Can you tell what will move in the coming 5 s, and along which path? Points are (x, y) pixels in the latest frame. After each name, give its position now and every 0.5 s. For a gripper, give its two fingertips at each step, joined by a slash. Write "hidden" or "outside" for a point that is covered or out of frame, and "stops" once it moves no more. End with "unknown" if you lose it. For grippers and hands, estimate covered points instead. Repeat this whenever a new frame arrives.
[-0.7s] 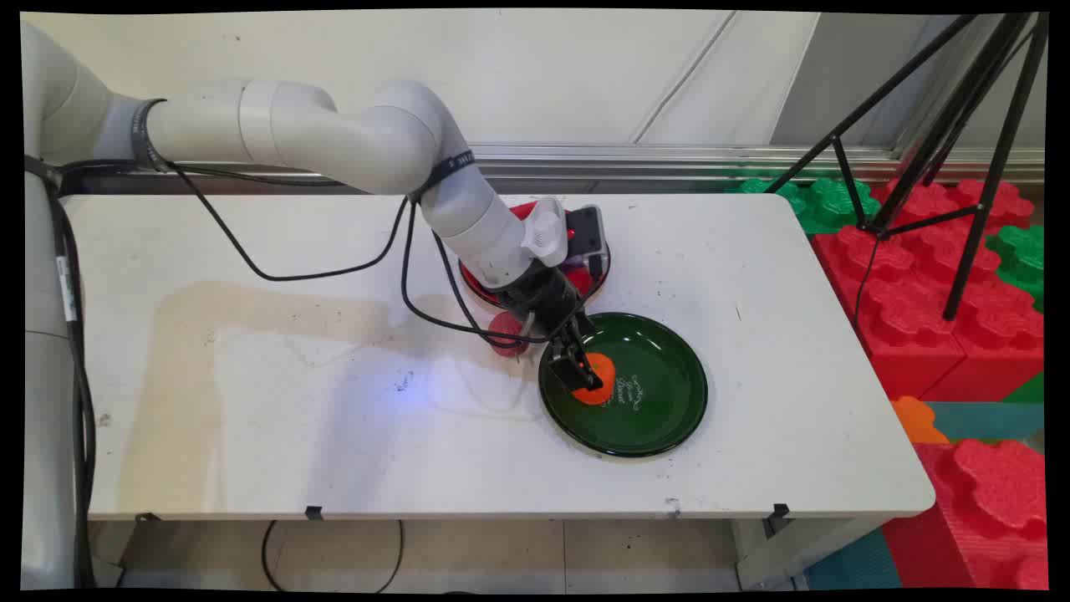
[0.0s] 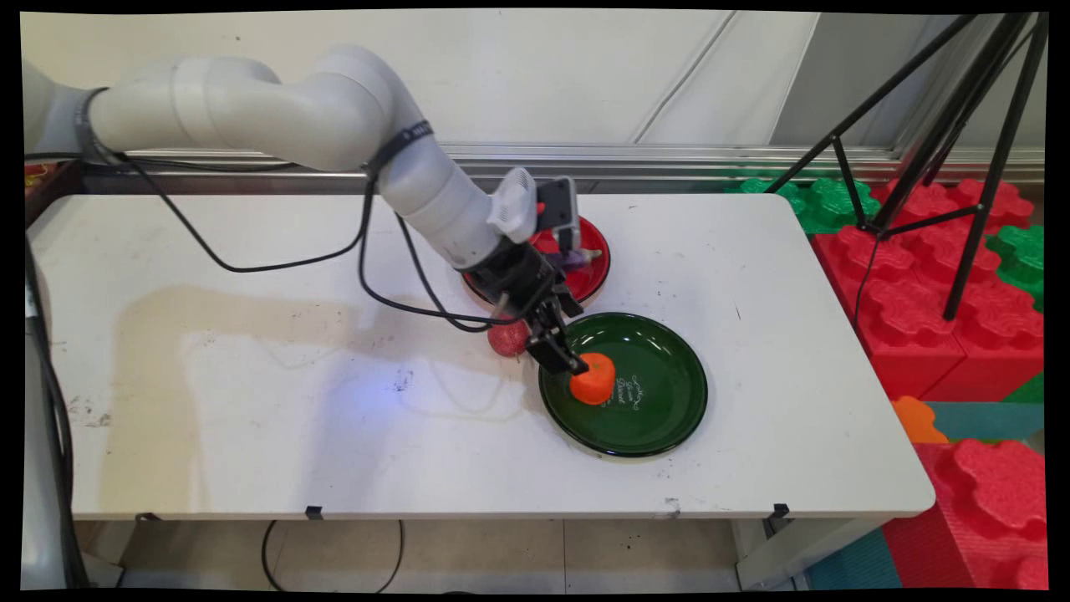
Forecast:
black robot gripper: (582, 368)/(577, 311) (548, 349)/(545, 288) (507, 333)/(509, 271) (464, 317)/(471, 256) (433, 306)/(445, 242) (438, 274)/(444, 216) (458, 243)/(455, 190) (486, 242)/(479, 190) (505, 255)/(498, 206) (512, 271)/(510, 225) (520, 279)/(516, 235)

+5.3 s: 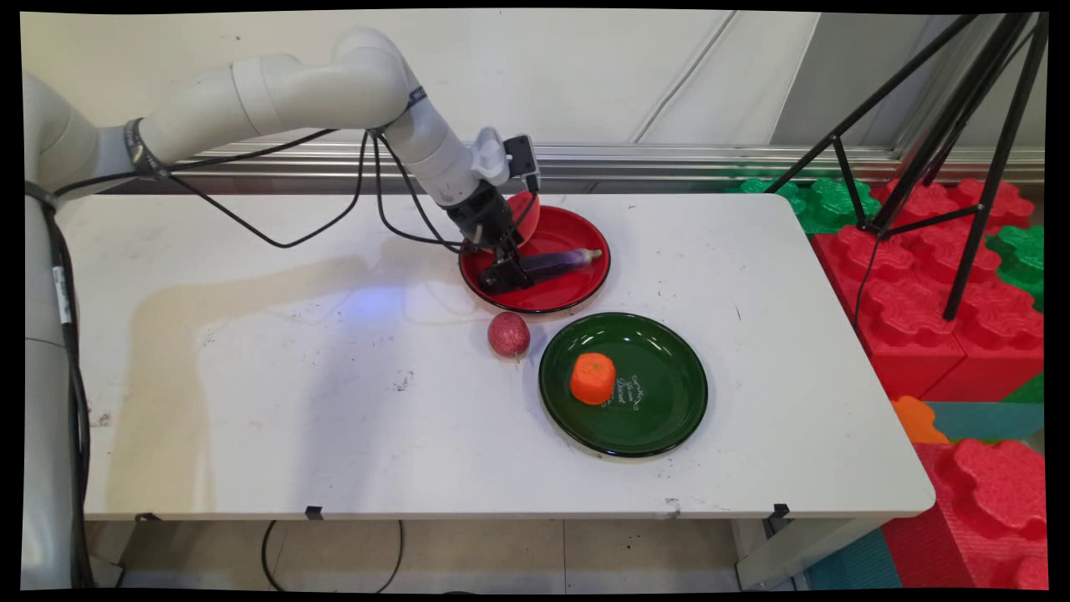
purple eggplant: (537, 269) (535, 267) (540, 266) (541, 262) (539, 255) (527, 245) (505, 235) (468, 242) (430, 262) (392, 292) (386, 313)
black robot gripper: (525, 283)/(518, 241) (532, 285)/(523, 246) (532, 276)/(525, 249) (533, 270)/(527, 246) (531, 261)/(526, 240) (519, 248)/(516, 230) (499, 243)/(496, 223) (465, 251)/(464, 230) (429, 272)/(429, 250) (392, 302)/(394, 281) (386, 324)/(386, 301)

